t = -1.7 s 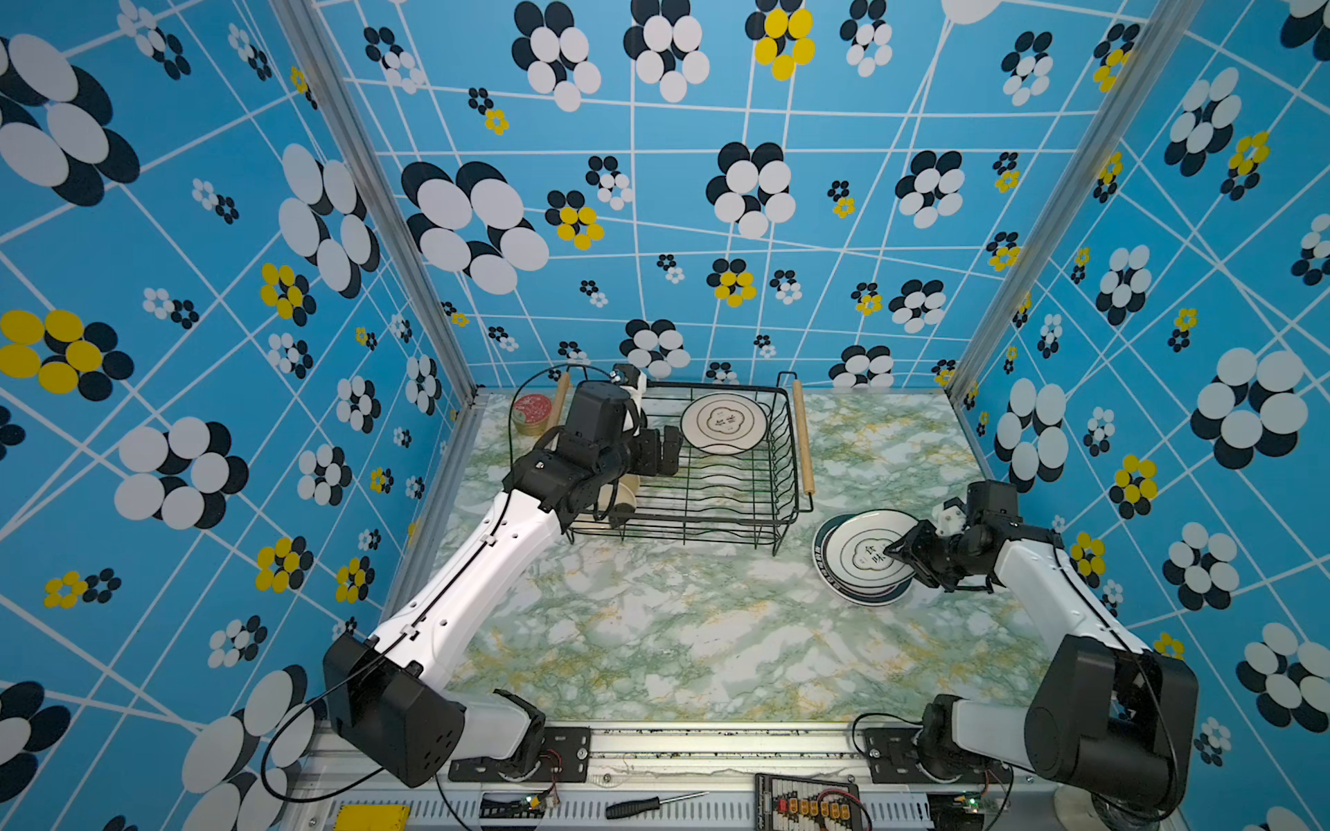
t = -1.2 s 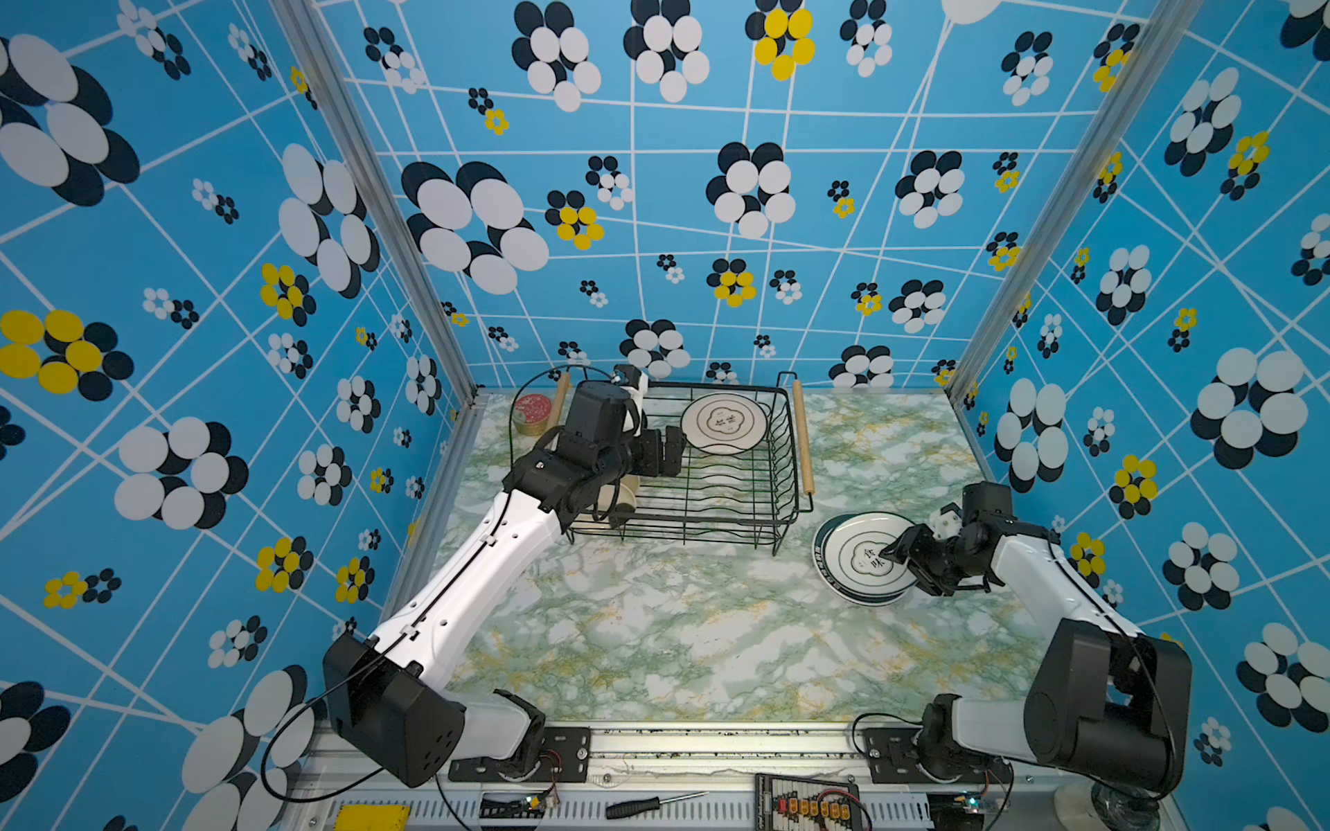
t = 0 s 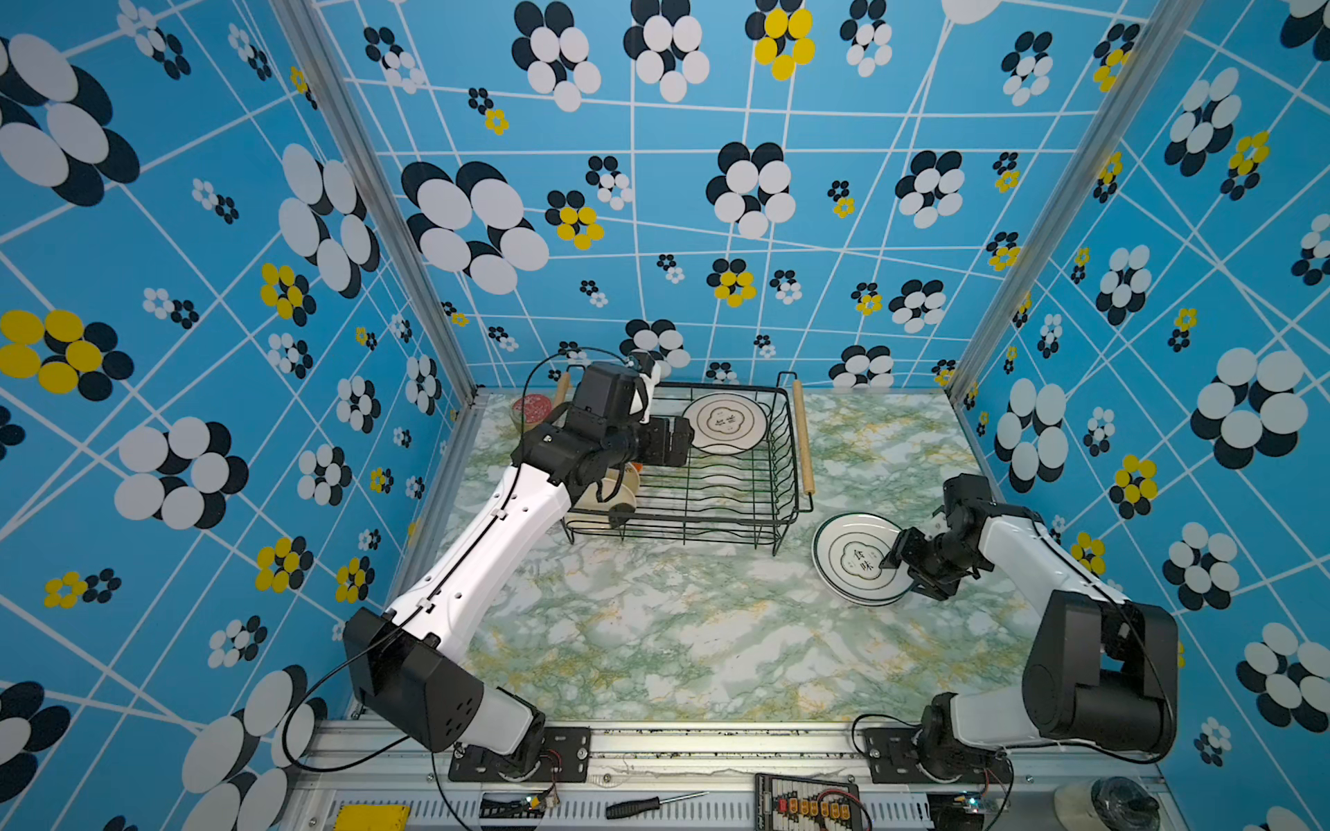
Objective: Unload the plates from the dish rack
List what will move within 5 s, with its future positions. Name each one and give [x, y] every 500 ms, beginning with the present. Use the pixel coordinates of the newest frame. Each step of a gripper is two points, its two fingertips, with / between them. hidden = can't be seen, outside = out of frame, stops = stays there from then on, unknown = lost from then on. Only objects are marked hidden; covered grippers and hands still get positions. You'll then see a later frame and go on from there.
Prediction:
cream plate with dark patch: [601, 501] [601, 501] [601, 501] [601, 501] [601, 501] [601, 501] [601, 501] [601, 502] [602, 507] [611, 522] [624, 538]
tan plate: [605, 484] [605, 484] [605, 484] [605, 484] [605, 484] [605, 484] [605, 484] [605, 485] [606, 490] [612, 502] [620, 517]
robot's left gripper: [640, 424]/[692, 432] [657, 422]/[703, 433] [670, 398]/[711, 419] [680, 378]/[712, 407] [684, 379]/[712, 408] [690, 394]/[714, 420] [697, 401]/[711, 417] [699, 407]/[707, 416] [700, 407]/[704, 412] [700, 416]/[702, 419] [696, 419]/[698, 420]
robot's right gripper: [881, 566]/[910, 587] [875, 558]/[921, 587] [879, 544]/[928, 572] [879, 534]/[928, 559] [879, 527]/[928, 552] [880, 525]/[930, 550] [880, 525]/[929, 551] [880, 525]/[929, 552] [879, 522]/[926, 549] stops

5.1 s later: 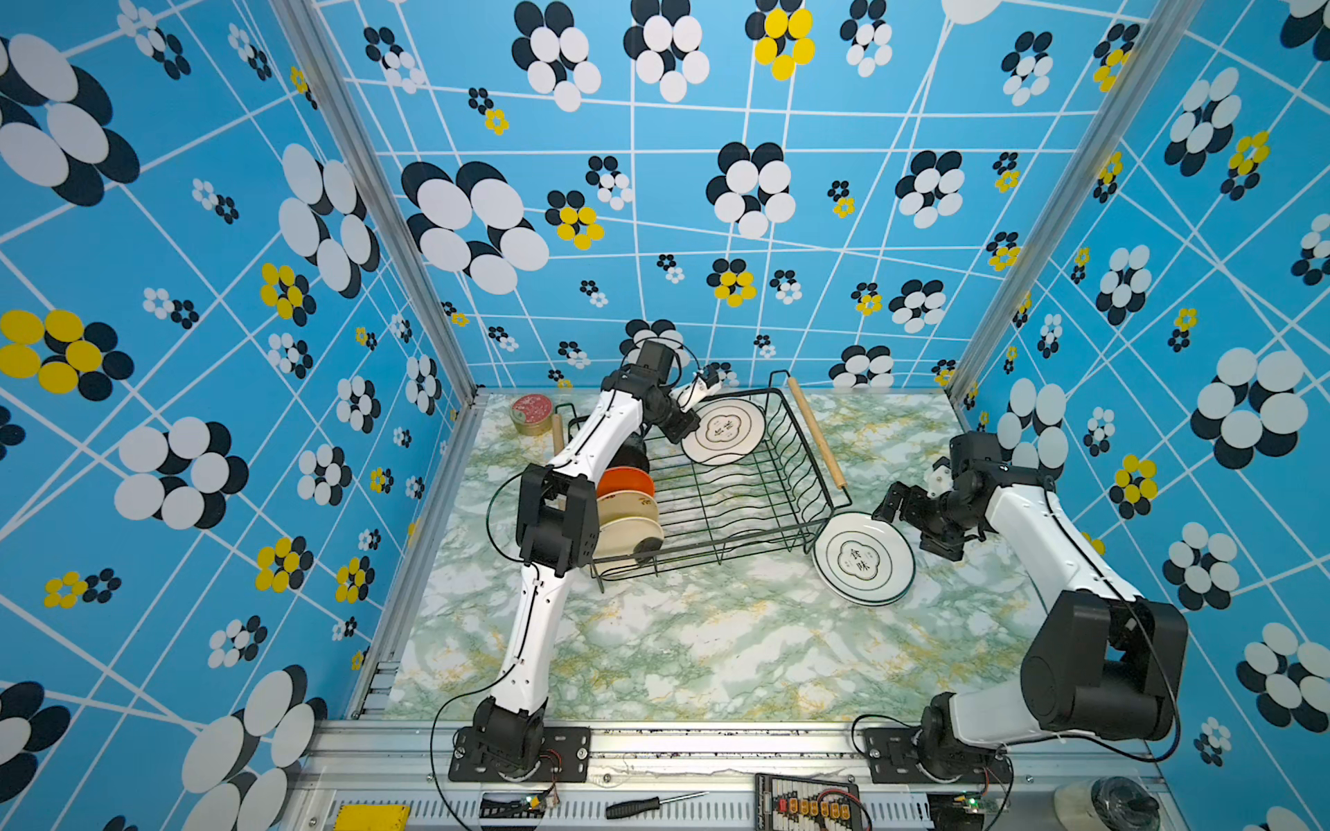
white plate with dark rim: [721, 432] [716, 431] [719, 414] [717, 385] [716, 369] [741, 383] [775, 398] [789, 404] [793, 407] [792, 401] [819, 398]
robot's left gripper: [696, 419]/[697, 421] [691, 419]/[692, 421] [692, 396]/[694, 398] [689, 390]/[691, 391] [673, 372]/[676, 372] [724, 411]/[727, 410] [750, 425]/[752, 424] [765, 433]/[766, 431] [770, 436]/[772, 433] [766, 443]/[778, 430] [696, 442]/[720, 432]
robot's right gripper: [874, 517]/[920, 545] [873, 520]/[918, 548] [871, 521]/[916, 550] [873, 517]/[917, 546] [878, 476]/[918, 504] [840, 424]/[853, 453] [806, 417]/[814, 442] [805, 416]/[808, 429] [803, 420]/[804, 425] [800, 418]/[801, 421] [818, 401]/[820, 404]

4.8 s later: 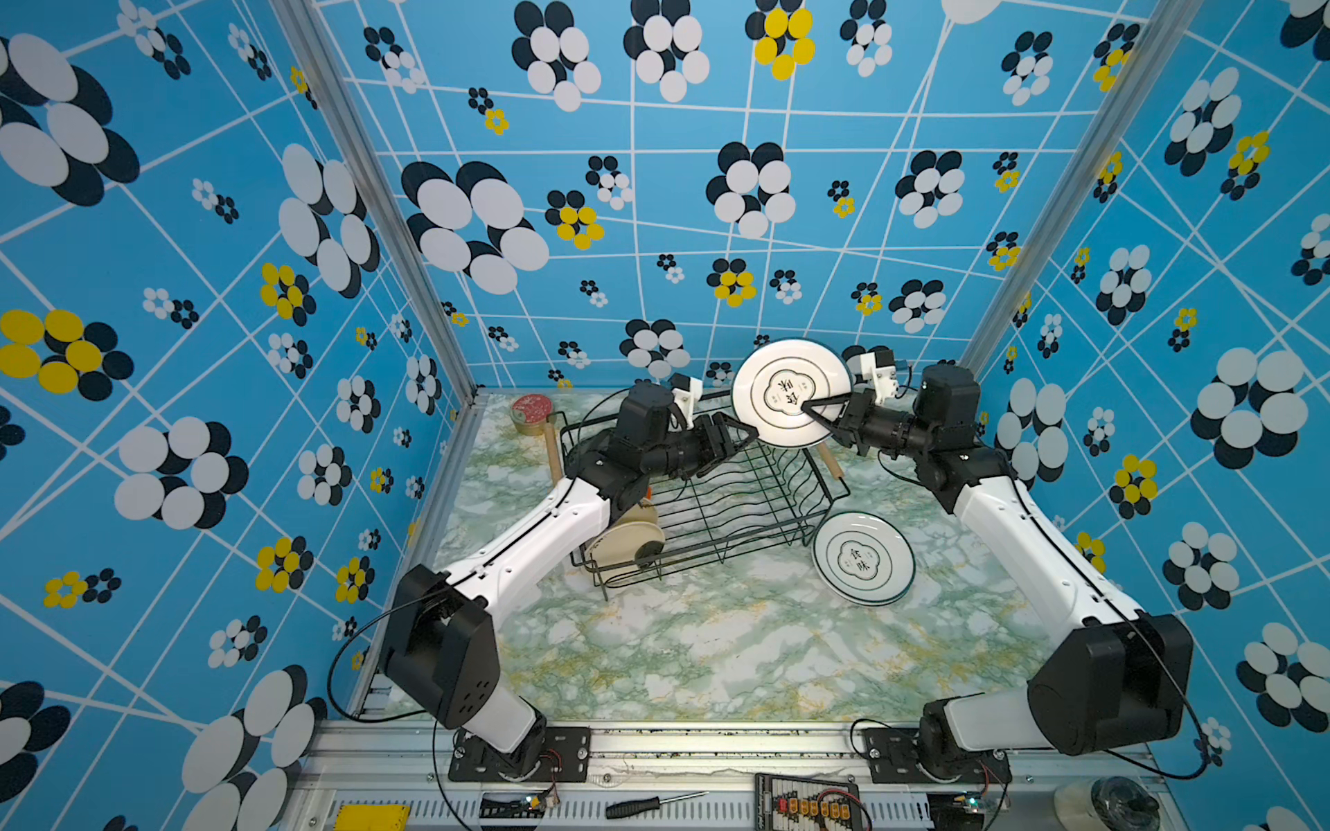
white plate with dark rim: [792, 393] [860, 405] [921, 455] [908, 526] [895, 540] [880, 546] [871, 550] stops
robot's left gripper: [736, 444]/[755, 431] [650, 450]/[682, 443] [633, 448]/[671, 446] [623, 440]/[676, 440] [621, 442]/[674, 443] [622, 444]/[674, 445] [613, 445]/[666, 443] [594, 440]/[650, 438] [590, 443]/[646, 444] [587, 453]/[641, 453] [598, 479]/[652, 487]
robot's right gripper: [803, 406]/[804, 409] [870, 416]/[873, 420] [931, 468]/[935, 471] [920, 536]/[924, 540] [905, 553]/[909, 557] [890, 555]/[896, 561] [885, 557]/[899, 572] [884, 563]/[908, 586] [878, 570]/[907, 593] [876, 567]/[913, 593] [874, 551]/[920, 583]

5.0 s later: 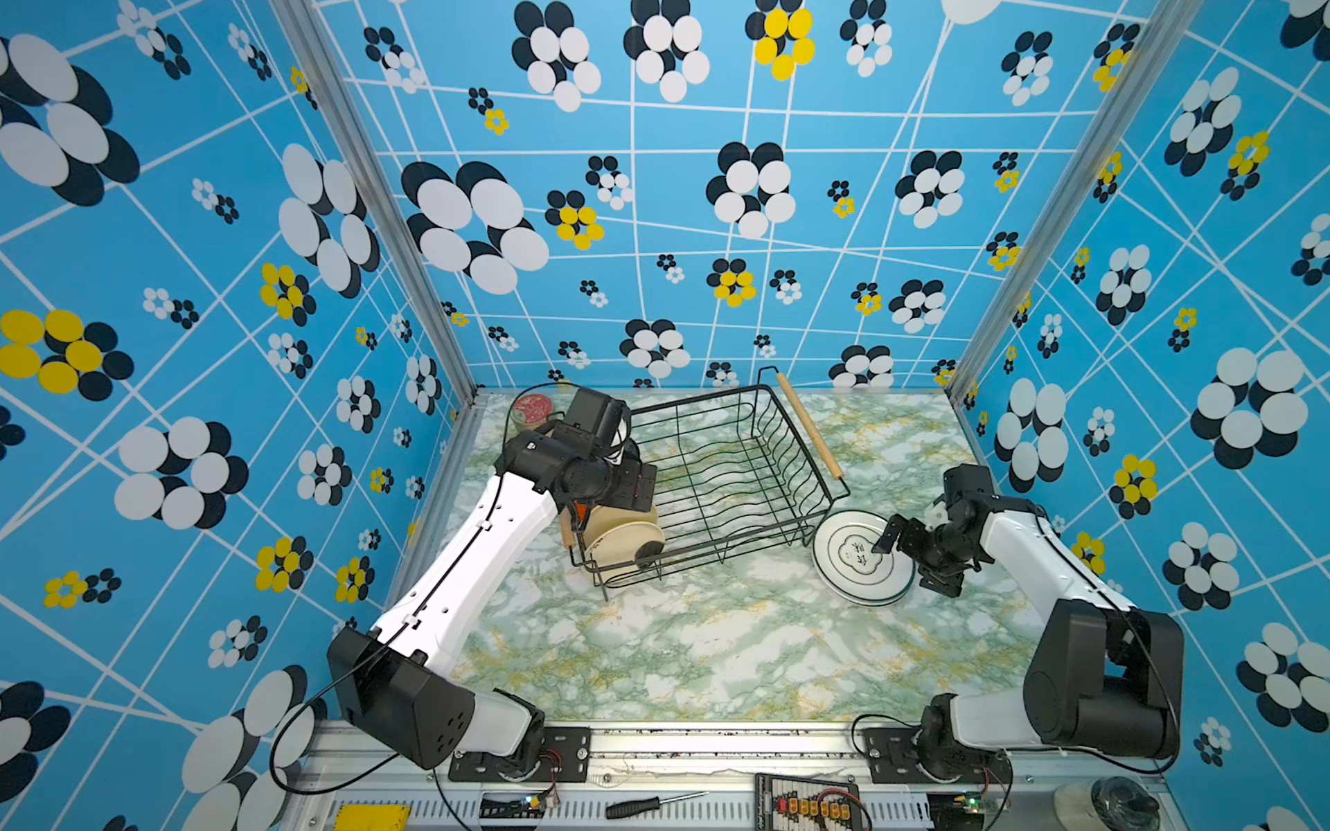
cream plate with dark patch: [625, 546] [625, 546] [625, 546] [625, 546] [630, 540] [632, 535] [634, 532] [634, 530] [645, 505] [683, 465] [731, 449]
robot's left gripper: [598, 479]/[652, 487] [609, 510]/[657, 531] [607, 515]/[641, 535] [612, 520]/[635, 533] [615, 521]/[627, 529] [615, 524]/[623, 530] [620, 532]/[624, 535] [620, 532]/[624, 534] [628, 502]/[632, 505] [655, 471]/[660, 472] [717, 471]/[721, 470]
robot's right gripper: [874, 551]/[920, 583] [872, 535]/[916, 566] [870, 535]/[914, 565] [871, 530]/[914, 560] [870, 528]/[912, 559] [869, 524]/[910, 555] [868, 524]/[908, 554] [866, 523]/[906, 554] [865, 520]/[903, 552] [872, 503]/[909, 537] [875, 466]/[897, 502]

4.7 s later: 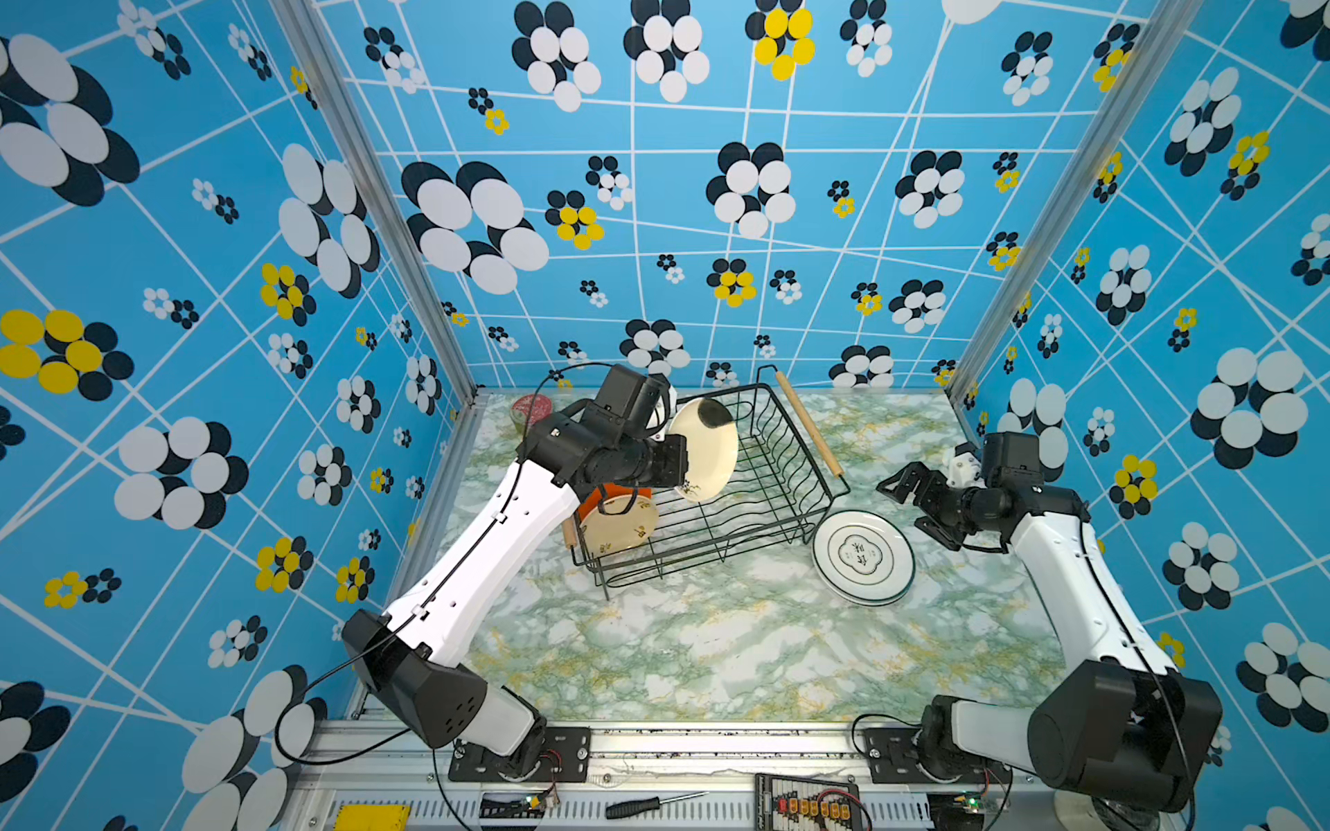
cream plate with dark patch: [700, 449] [754, 445] [807, 435] [835, 429] [842, 413] [845, 400] [864, 379] [881, 413] [878, 457] [863, 467] [851, 470]
robot's left gripper: [683, 464]/[688, 464] [737, 463]/[741, 462] [799, 460]/[803, 458] [826, 453]/[829, 451] [829, 440]/[833, 437] [810, 442]/[828, 434] [762, 450]/[793, 443] [670, 450]/[717, 450] [655, 453]/[708, 454] [641, 448]/[694, 447] [648, 453]/[699, 448]
robot's right gripper: [879, 487]/[915, 522] [867, 455]/[878, 491] [845, 440]/[845, 465] [840, 436]/[839, 447] [842, 425]/[841, 430] [840, 412]/[840, 416] [867, 384]/[867, 388] [891, 433]/[893, 437] [881, 467]/[883, 471] [861, 480]/[864, 484] [853, 478]/[856, 482]

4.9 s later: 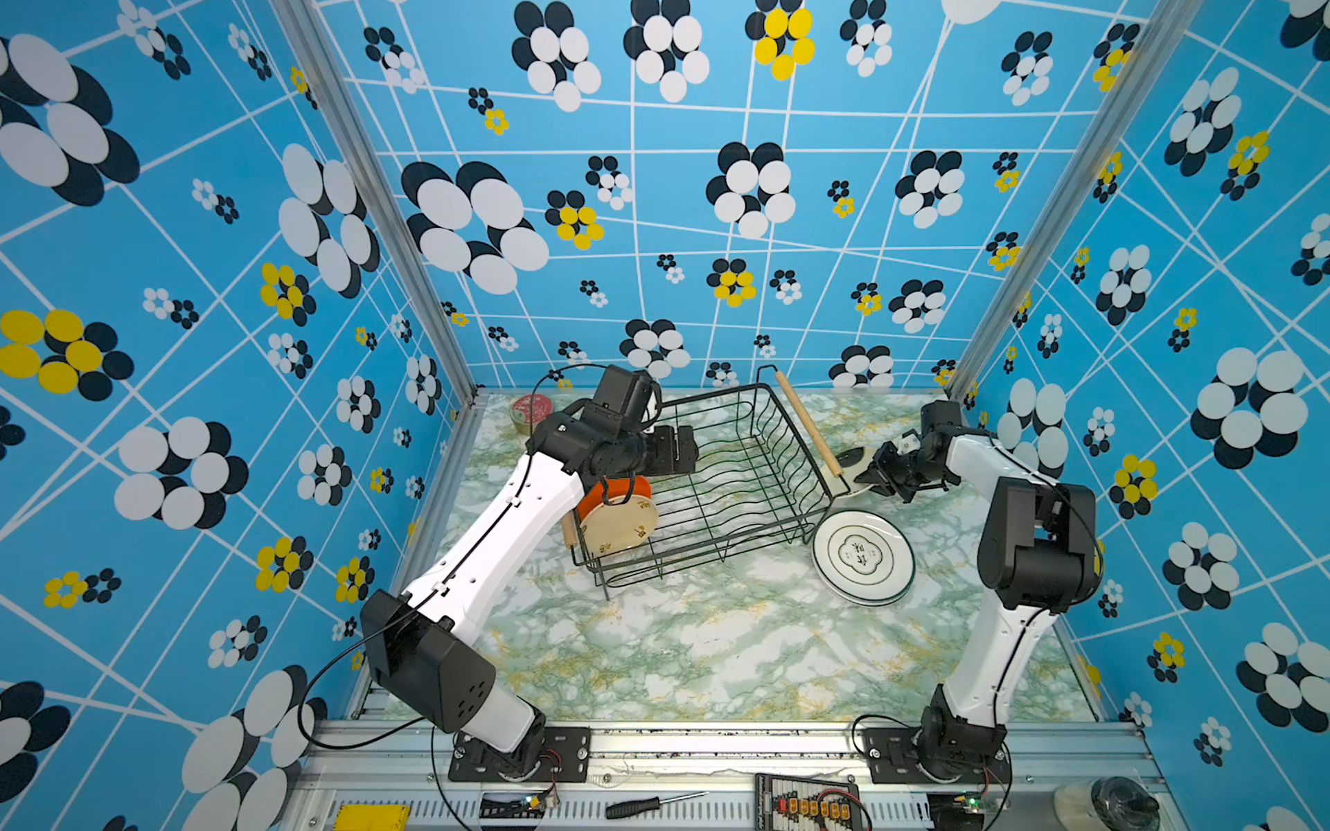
black wire dish rack: [698, 482] [698, 482] [698, 482] [698, 482] [698, 482] [686, 483] [665, 484] [638, 486] stops
tan plate: [619, 526] [619, 526] [619, 526] [619, 526] [619, 526] [608, 527] [588, 530] [563, 534] stops
robot's left gripper: [645, 454]/[697, 449] [638, 456]/[687, 444] [620, 462]/[666, 443] [621, 465]/[667, 447] [618, 467]/[666, 454] [598, 469]/[651, 464] [583, 479]/[637, 479] [552, 494]/[606, 500] [545, 501]/[585, 507] [538, 505]/[573, 510] [543, 506]/[575, 510]
robot's right gripper: [855, 480]/[858, 483] [847, 480]/[850, 484] [837, 482]/[850, 497] [827, 467]/[856, 498] [835, 473]/[872, 500] [822, 463]/[865, 484] [787, 461]/[833, 474] [759, 456]/[804, 462] [790, 461]/[836, 471] [800, 471]/[848, 483] [789, 526]/[839, 532]

